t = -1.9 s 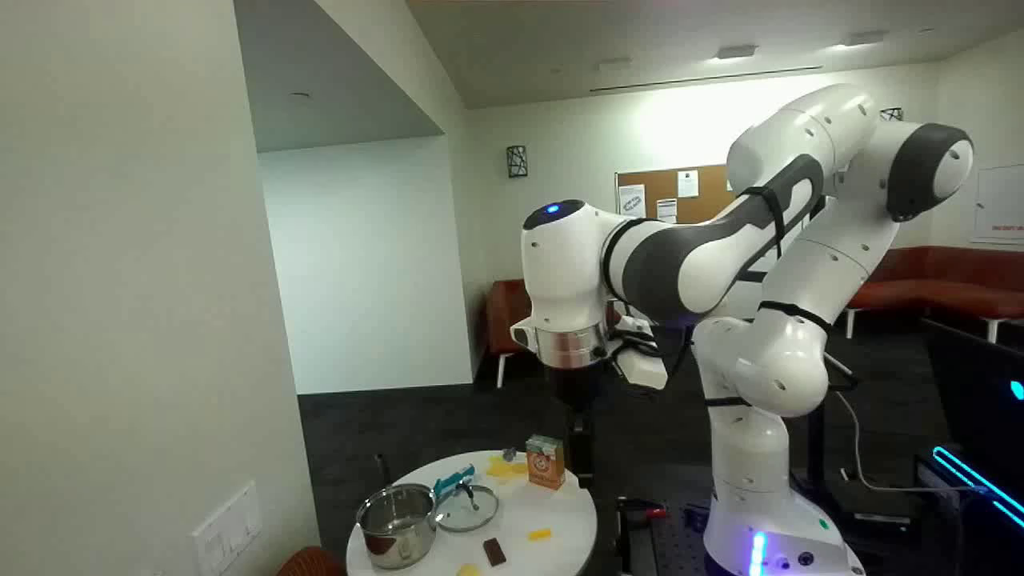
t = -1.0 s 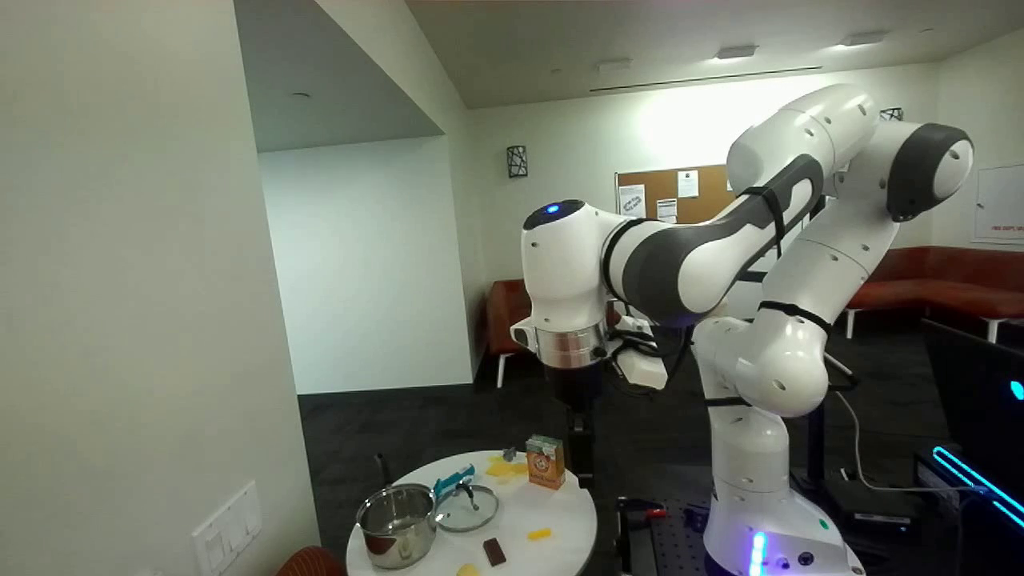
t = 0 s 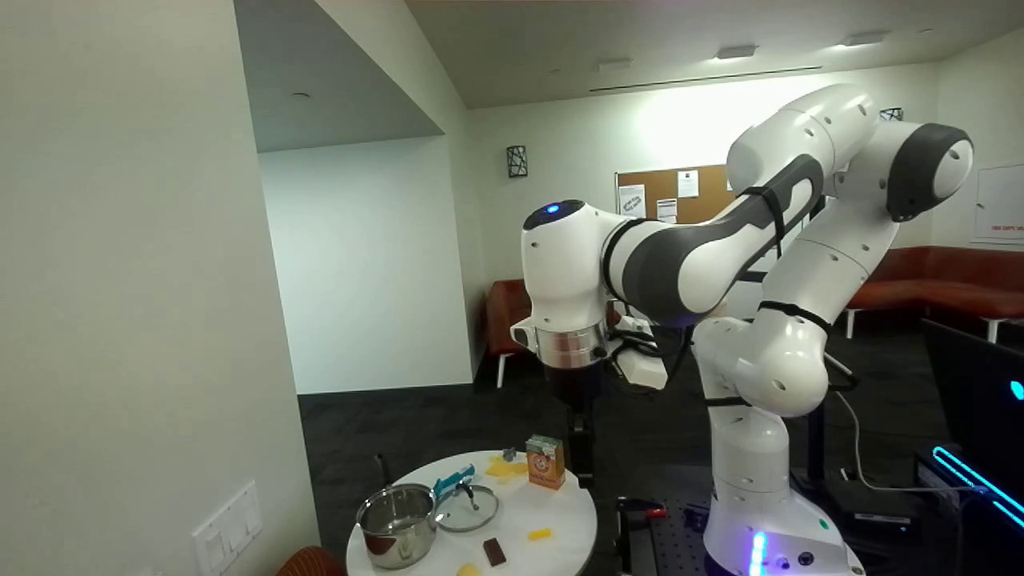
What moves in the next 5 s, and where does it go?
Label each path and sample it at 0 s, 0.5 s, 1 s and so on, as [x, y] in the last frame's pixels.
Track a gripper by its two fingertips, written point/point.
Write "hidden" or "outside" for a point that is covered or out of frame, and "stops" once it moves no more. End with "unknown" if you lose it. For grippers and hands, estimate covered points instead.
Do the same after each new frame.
gripper: [583, 438]/[585, 484] [583, 438]/[585, 484] [583, 438]/[585, 484] [576, 435]/[575, 480] [541, 413]/[521, 452] [536, 407]/[508, 441] [532, 408]/[504, 438] [523, 418]/[498, 445] [515, 425]/[490, 452] [514, 427]/[485, 452] [516, 433]/[485, 457]

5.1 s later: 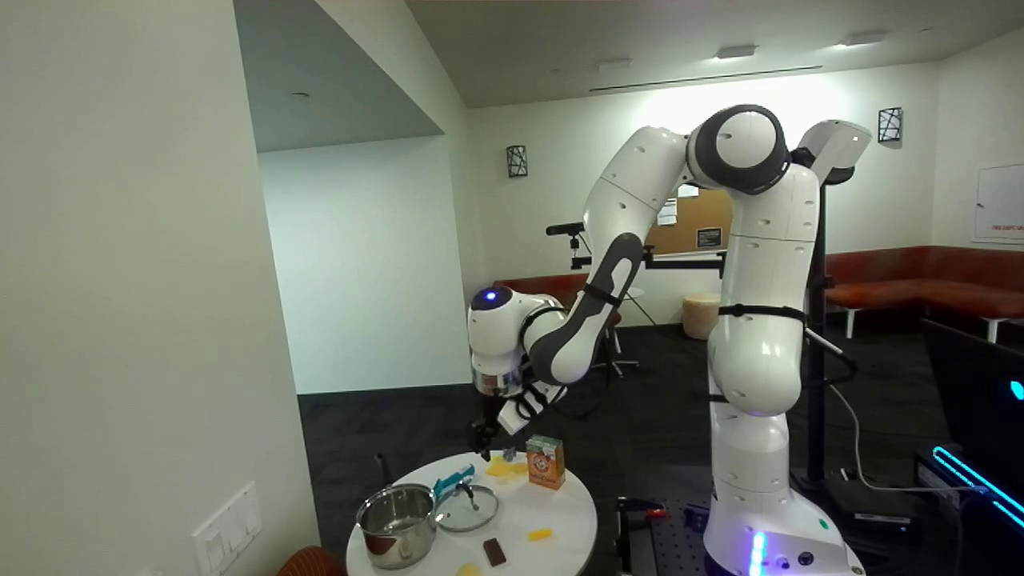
gripper: [516, 433]/[485, 457] [516, 431]/[486, 456] [510, 436]/[481, 460] [504, 460]/[475, 485] [507, 479]/[479, 505] [509, 489]/[482, 516] [511, 501]/[485, 530] [508, 508]/[482, 537] [509, 512]/[482, 541] [504, 517]/[478, 546] [505, 523]/[479, 553]

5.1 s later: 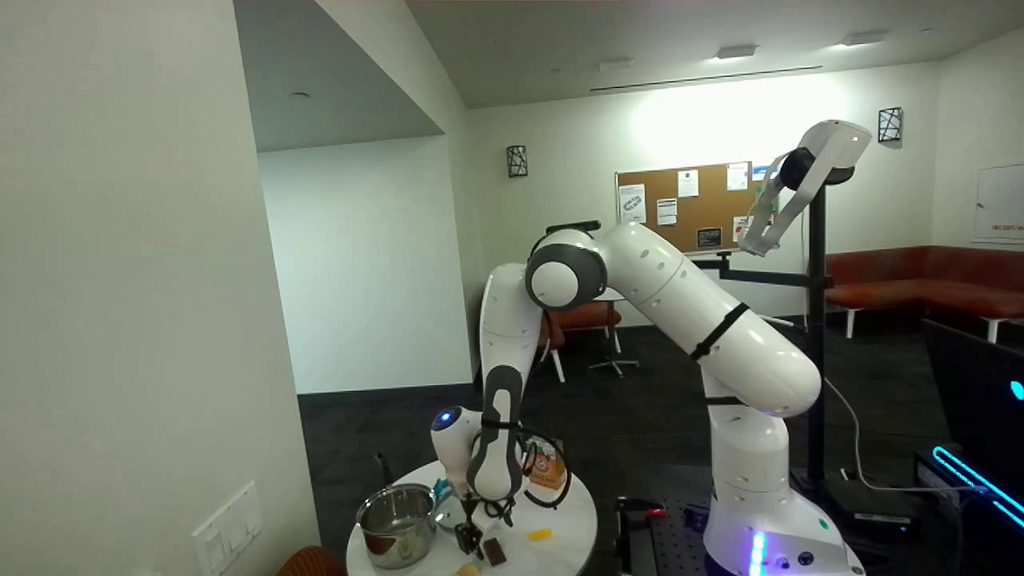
brown chocolate bar: [494, 552] [494, 552] [501, 551] [501, 550] [491, 542] [480, 532] [460, 503] [439, 474] [423, 457] [413, 457] [414, 466]
gripper: [507, 525]/[481, 554] [508, 525]/[481, 555] [503, 535]/[489, 550] [502, 537]/[490, 547] [500, 536]/[489, 546] [480, 520]/[468, 529] [452, 488]/[439, 496] [433, 456]/[420, 464] [421, 447]/[409, 456] [410, 449]/[400, 459] [408, 460]/[400, 470]

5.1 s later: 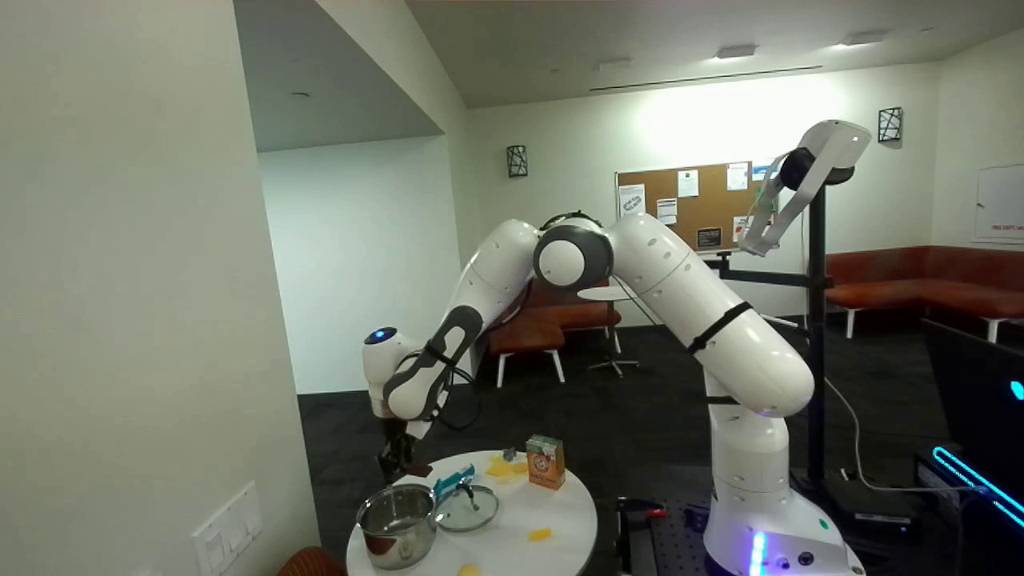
gripper: [408, 462]/[401, 473] [404, 464]/[398, 475] [404, 460]/[394, 478] [406, 452]/[390, 480] [408, 441]/[386, 468] [440, 426]/[416, 453] [474, 442]/[454, 469] [484, 457]/[472, 485] [485, 469]/[475, 497] [487, 479]/[478, 509] [485, 498]/[475, 529]

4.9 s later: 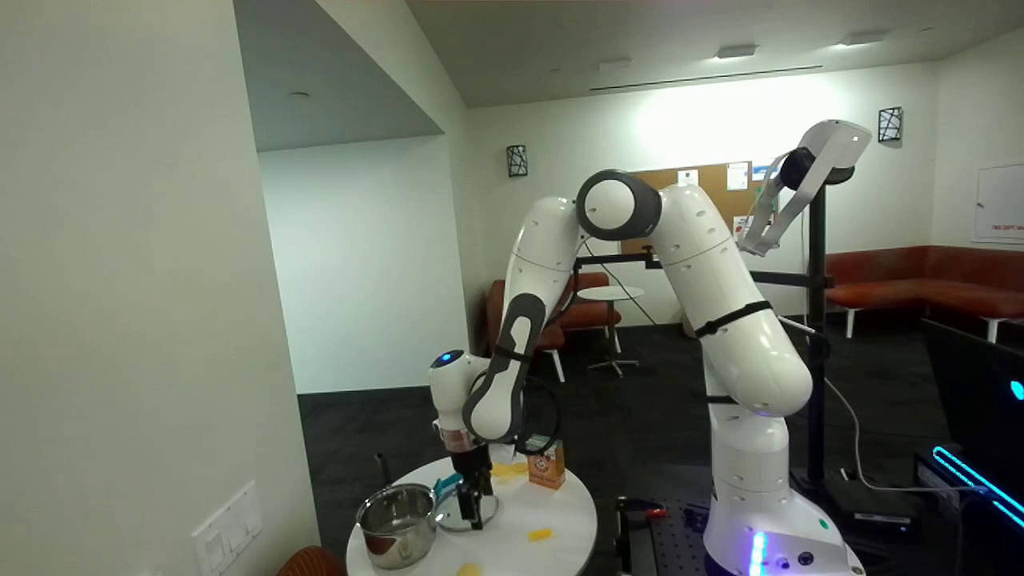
round yellow toy food: [467, 571] [467, 571] [467, 571] [467, 571] [467, 571] [467, 571] [467, 571] [467, 571] [467, 566] [461, 562] [443, 545]
gripper: [486, 495]/[477, 526] [479, 510]/[467, 542] [473, 533]/[462, 567] [479, 541]/[467, 574] [477, 544]/outside [479, 550]/outside [476, 556]/outside [468, 566]/outside [466, 569]/[464, 574] [462, 569]/[460, 574] [440, 551]/[438, 555]

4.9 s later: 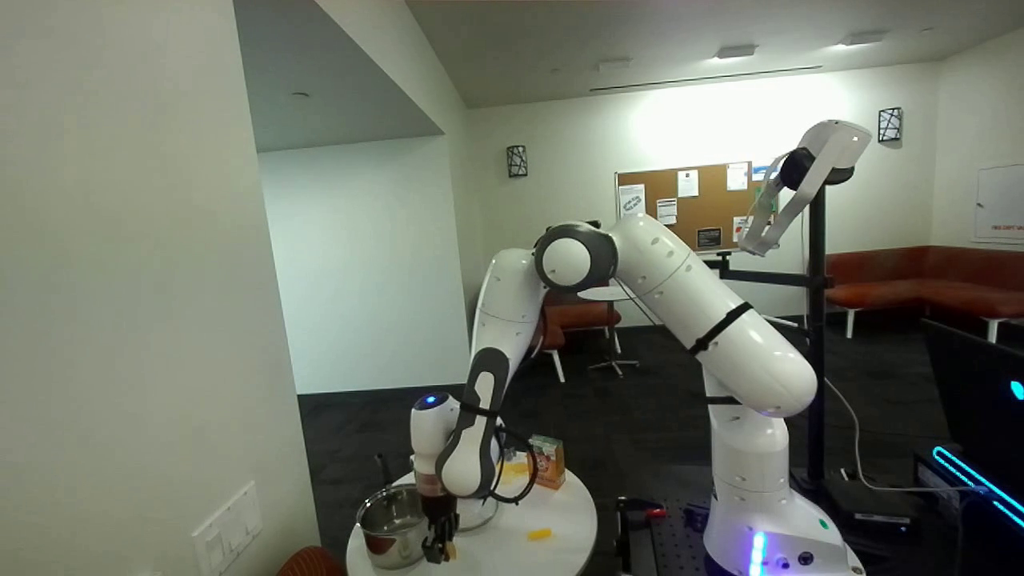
round yellow toy food: [448, 552] [429, 525] [410, 497] [394, 477] [388, 484] [406, 514] hidden hidden hidden hidden hidden
gripper: [446, 557]/[444, 561] [422, 531]/[420, 536] [404, 492]/[401, 495] [392, 481]/[389, 484] [387, 488]/[384, 491] [405, 502]/[395, 512] [394, 490]/[371, 514] [373, 476]/[349, 502] [348, 436]/[319, 460] [374, 412]/[342, 434] [404, 417]/[374, 440]

